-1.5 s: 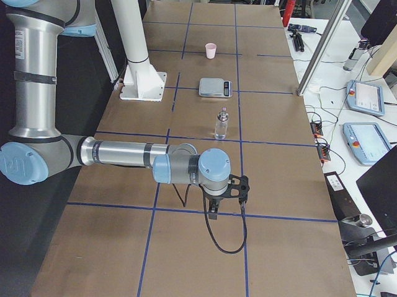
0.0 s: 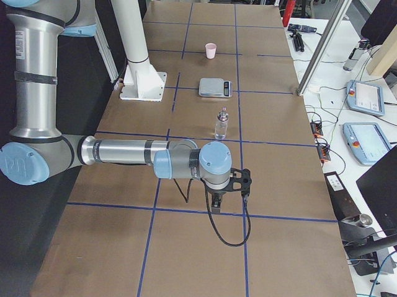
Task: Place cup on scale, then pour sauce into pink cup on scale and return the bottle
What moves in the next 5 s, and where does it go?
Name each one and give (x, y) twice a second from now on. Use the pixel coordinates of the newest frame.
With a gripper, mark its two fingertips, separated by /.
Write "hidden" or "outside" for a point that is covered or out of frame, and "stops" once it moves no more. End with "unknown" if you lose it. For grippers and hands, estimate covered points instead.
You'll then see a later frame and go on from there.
pink cup: (211, 51) (211, 51) (211, 51) (211, 51) (211, 51) (210, 51) (210, 51) (209, 51) (213, 55) (216, 59) (215, 67)
robot's left gripper: outside (221, 9)/(222, 13) (212, 26)/(215, 31) (209, 38)/(212, 44) (208, 42)/(211, 48) (208, 45)/(210, 51) (208, 48)/(210, 52) (207, 50)/(207, 50) (209, 48)/(209, 48) (214, 56)/(214, 56) (211, 67)/(211, 67)
robot's right gripper: (219, 185)/(217, 208) (220, 182)/(218, 204) (220, 181)/(219, 204) (223, 179)/(222, 201) (223, 178)/(223, 201) (224, 175)/(223, 198) (224, 175)/(224, 197) (227, 172)/(227, 194) (234, 165)/(230, 187) (232, 161)/(230, 182) (231, 154)/(230, 174)

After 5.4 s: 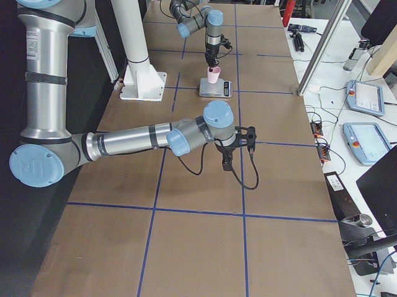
robot's left gripper: (210, 73)/(210, 74) (209, 77)/(210, 77) (209, 77)/(210, 78) (206, 67)/(211, 74) (204, 50)/(208, 57) (209, 35)/(211, 41) (218, 20)/(219, 27) (222, 12)/(221, 20) (224, 11)/(222, 19) stops
robot's right gripper: (231, 147)/(230, 167) (231, 143)/(231, 163) (232, 140)/(231, 160) (230, 133)/(230, 153) (216, 106)/(216, 125) (203, 91)/(201, 106) (195, 92)/(192, 105) (199, 104)/(198, 116) (204, 121)/(205, 134) (208, 122)/(209, 135) (215, 122)/(216, 134)

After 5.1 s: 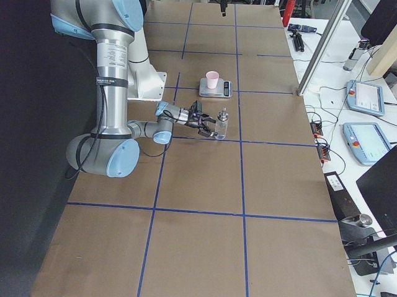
clear glass sauce bottle: (221, 125) (221, 125) (225, 121) (229, 117) (232, 108) (235, 92) (232, 86) (228, 82) (222, 81) stops
robot's left gripper: (225, 10)/(224, 19) (225, 10)/(224, 18) (225, 10)/(224, 18) (225, 10)/(224, 18) (226, 9)/(224, 17) (227, 6)/(226, 14) outside/(228, 2) outside outside outside outside
robot's right gripper: (216, 123)/(217, 134) (221, 122)/(222, 133) (224, 123)/(225, 134) (230, 121)/(232, 129) (237, 108)/(240, 115) (238, 93)/(242, 97) (237, 85)/(242, 86) (231, 85)/(236, 83) (226, 87)/(230, 83) (221, 87)/(224, 82) (221, 87)/(224, 80)

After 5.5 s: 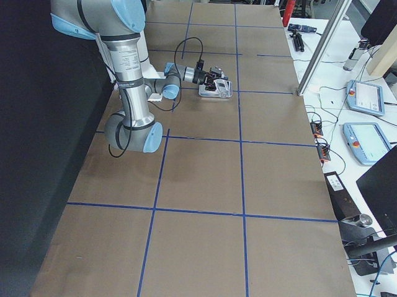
clear glass sauce bottle: (221, 83) (222, 83) (221, 83) (221, 82) (220, 82) (218, 82) (217, 82) (217, 84) (216, 87) (218, 92) (220, 98)
robot's right gripper: (225, 88)/(228, 80) (226, 89)/(229, 80) (226, 87)/(229, 78) (226, 87)/(229, 77) (225, 86)/(227, 77) (224, 87)/(226, 77) (222, 86)/(225, 77) (222, 87)/(224, 78) (221, 90)/(223, 84) (219, 94)/(221, 96) (220, 95)/(222, 98)

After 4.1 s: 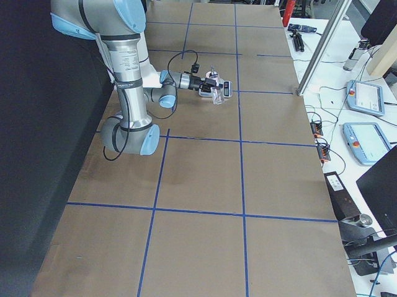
clear glass sauce bottle: (216, 87) (218, 94) (221, 100) (222, 106) (222, 114) (221, 121) (221, 124) stops
robot's right gripper: (220, 91)/(223, 87) (219, 94)/(221, 96) (221, 96)/(223, 100) (227, 108)/(229, 114) (227, 115)/(228, 123) (226, 120)/(226, 129) stops

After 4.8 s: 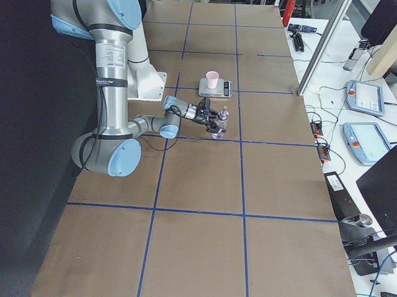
robot's right gripper: (226, 123)/(226, 131) (225, 121)/(225, 131) (224, 119)/(224, 131) (224, 113)/(224, 126) (218, 117)/(219, 129) (210, 115)/(211, 127) (205, 111)/(206, 122) (204, 102)/(205, 112) (213, 95)/(216, 104) (231, 102)/(237, 112) (243, 127)/(249, 144)

